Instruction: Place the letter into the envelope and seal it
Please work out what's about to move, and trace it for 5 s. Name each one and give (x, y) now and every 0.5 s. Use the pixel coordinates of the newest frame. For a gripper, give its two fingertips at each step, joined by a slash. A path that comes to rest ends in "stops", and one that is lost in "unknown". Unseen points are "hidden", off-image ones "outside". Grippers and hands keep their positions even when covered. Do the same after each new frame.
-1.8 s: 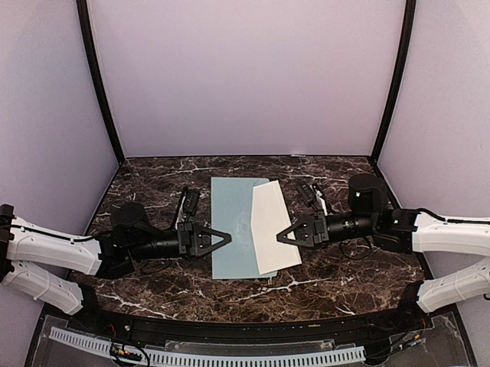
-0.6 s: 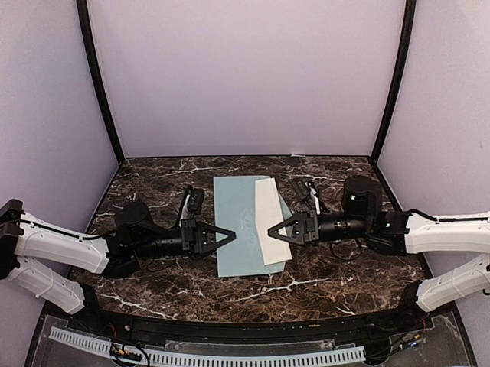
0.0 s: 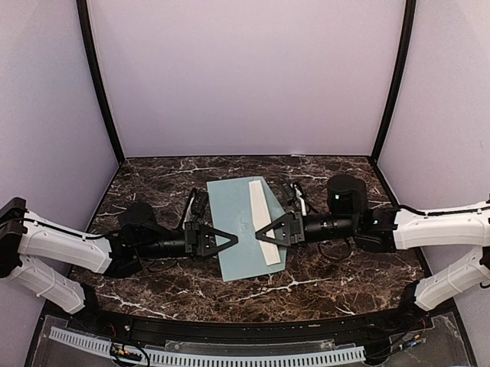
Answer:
folded cream letter: (251, 225) (248, 226) (245, 228) (243, 230) (240, 232) (236, 227) (237, 228) (238, 233) (237, 232) (235, 229) (233, 226)
robot's left gripper: (237, 241)/(237, 240) (234, 241)/(234, 241) (236, 243)/(236, 243) (241, 245)/(241, 244) (242, 248)/(242, 247) (238, 244)/(238, 243) (238, 245)/(238, 244) (239, 249)/(239, 248) (241, 250)/(242, 249) (239, 247)/(239, 247) (236, 241)/(236, 241)
robot's right gripper: (257, 236)/(258, 236) (269, 228)/(271, 228) (268, 232)/(268, 232) (262, 237)/(262, 237) (254, 238)/(254, 238) (263, 229)/(264, 229) (261, 223)/(263, 223) (257, 222)/(257, 222) (253, 224)/(253, 224) (255, 220)/(261, 222) (275, 219)/(287, 224)

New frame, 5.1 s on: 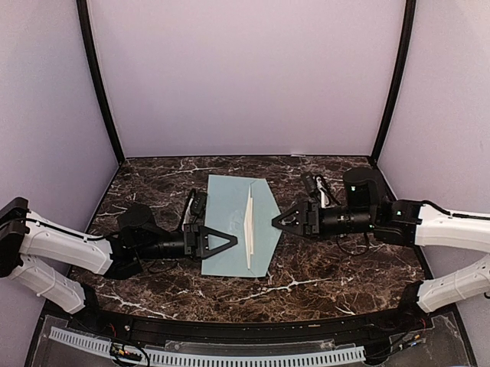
light blue envelope: (240, 226) (244, 240) (247, 255) (255, 278) (259, 280) stops
folded cream letter: (233, 226) (237, 240) (241, 256) (250, 279) (253, 281) stops
green and white glue stick: hidden hidden (260, 207) (260, 207) (260, 207) (260, 207) (260, 207) (260, 207) (248, 196) (231, 182) (218, 193)
white glue stick cap: hidden hidden (260, 200) (260, 200) (260, 200) hidden hidden hidden hidden (240, 172) (229, 181)
robot's left gripper: (236, 241)/(236, 241) (235, 243)/(236, 241) (202, 240)/(211, 230) (187, 245)/(201, 236) (176, 200)/(192, 192) (151, 158)/(169, 155) (141, 154)/(161, 154) (141, 156)/(162, 155) (159, 157)/(173, 160) (210, 181)/(212, 192) (218, 194)/(220, 202)
robot's right gripper: (273, 223)/(285, 228) (266, 231)/(266, 231) (268, 253)/(268, 253) (276, 272)/(276, 272) (281, 244)/(300, 246) (261, 207)/(282, 207) (253, 204)/(270, 202) (255, 203)/(266, 202) (255, 198)/(260, 198) (228, 177)/(232, 177) (216, 186)/(220, 187)

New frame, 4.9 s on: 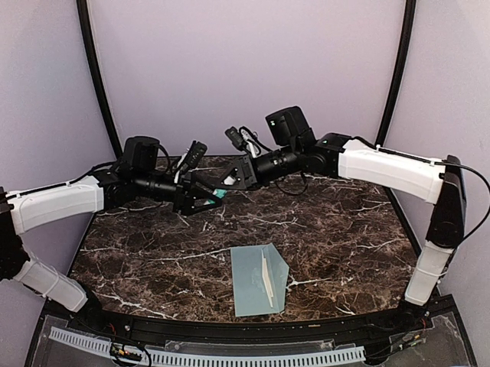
green and white glue stick: (218, 193) (217, 193) (217, 192) (217, 193) (222, 190) (216, 189) (155, 147) (142, 140) (150, 143) (161, 147) (189, 162)
white glue stick cap: (229, 181) (227, 180) (226, 179) (226, 180) (231, 178) (251, 158) hidden hidden hidden (206, 236) (206, 236)
robot's left gripper: (218, 193)/(220, 203) (219, 196)/(220, 200) (218, 194)/(219, 198) (218, 193)/(220, 197) (222, 192)/(224, 196) (217, 193)/(219, 196) (139, 141)/(143, 141) (144, 146)/(148, 146) (147, 146)/(150, 146) (161, 150)/(164, 150) (195, 165)/(196, 165)
robot's right gripper: (217, 186)/(220, 186) (212, 181)/(221, 182) (220, 175)/(226, 177) (222, 177)/(225, 178) (229, 173)/(233, 174) (248, 152)/(251, 153) (220, 206)/(225, 205) (212, 232)/(217, 230) (201, 234)/(209, 229) (205, 229)/(221, 222) (222, 181)/(239, 175)

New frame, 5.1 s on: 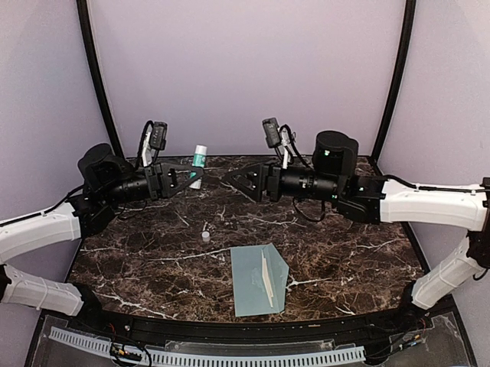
green and white glue stick: (198, 167) (213, 179) (226, 186) (236, 193) (237, 193) (238, 193) (237, 194) (232, 194) (228, 194) (244, 194) (240, 192)
robot's left gripper: (203, 171)/(202, 171) (233, 198)/(231, 201) (242, 194)/(239, 198) (239, 200)/(235, 207) (240, 209)/(236, 215) (245, 219)/(242, 223) (245, 215)/(244, 217) (236, 210)/(239, 211) (230, 211)/(235, 213) (230, 208)/(231, 216) (245, 215)/(238, 222)
robot's right gripper: (226, 177)/(238, 172) (232, 175)/(232, 166) (228, 179)/(228, 177) (230, 181)/(230, 179) (230, 186)/(231, 183) (232, 184)/(233, 182) (234, 180)/(236, 179) (222, 177)/(227, 176) (219, 181)/(226, 180) (238, 177)/(241, 176) (233, 175)/(233, 174)

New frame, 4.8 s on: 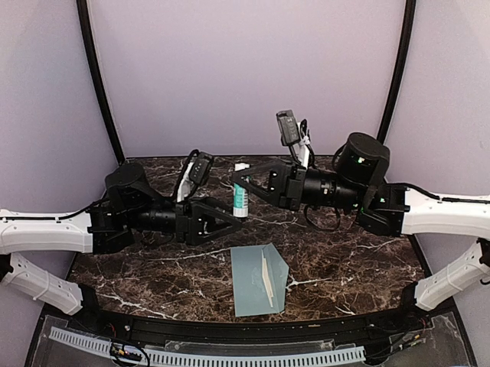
green and white glue stick: (241, 192) (239, 193) (237, 191) (228, 189) (220, 193) (225, 197) (230, 200) (230, 199) (228, 197) (222, 195) (215, 194)
robot's left gripper: (245, 217)/(240, 225) (243, 212)/(237, 217) (245, 215)/(242, 217) (231, 207)/(233, 209) (225, 211)/(228, 212) (225, 202)/(227, 203) (232, 219)/(231, 222) (238, 225)/(235, 228) (238, 219)/(237, 223) (222, 210)/(226, 213) (219, 210)/(223, 213)
robot's right gripper: (233, 175)/(234, 174) (231, 178)/(231, 176) (231, 176)/(232, 175) (217, 176)/(222, 175) (212, 183)/(219, 182) (225, 182)/(248, 176) (236, 192)/(241, 178) (224, 211)/(223, 203) (226, 202)/(227, 199) (208, 193)/(214, 191) (206, 195)/(216, 192)

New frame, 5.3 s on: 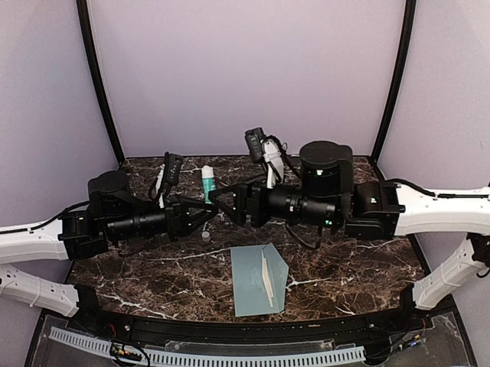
green and white glue stick: (209, 189) (218, 198) (226, 209) (227, 208) (215, 197) (208, 200) (213, 200) (223, 208) (226, 210) (227, 205) (231, 203)
robot's left gripper: (214, 207)/(217, 210) (226, 223)/(225, 227) (230, 232)/(228, 235) (232, 229)/(230, 233) (222, 214)/(224, 217) (210, 216)/(214, 218) (210, 209)/(214, 211) (227, 229)/(227, 233) (231, 231)/(230, 236) (229, 224)/(231, 229) (224, 217)/(228, 220)
robot's right gripper: (210, 193)/(230, 186) (232, 199)/(234, 188) (224, 212)/(221, 205) (223, 203)/(222, 201) (203, 191)/(207, 189) (197, 195)/(203, 193) (201, 205)/(222, 196) (219, 202)/(228, 192) (218, 207)/(220, 201) (219, 200)/(222, 198) (215, 192)/(221, 191)

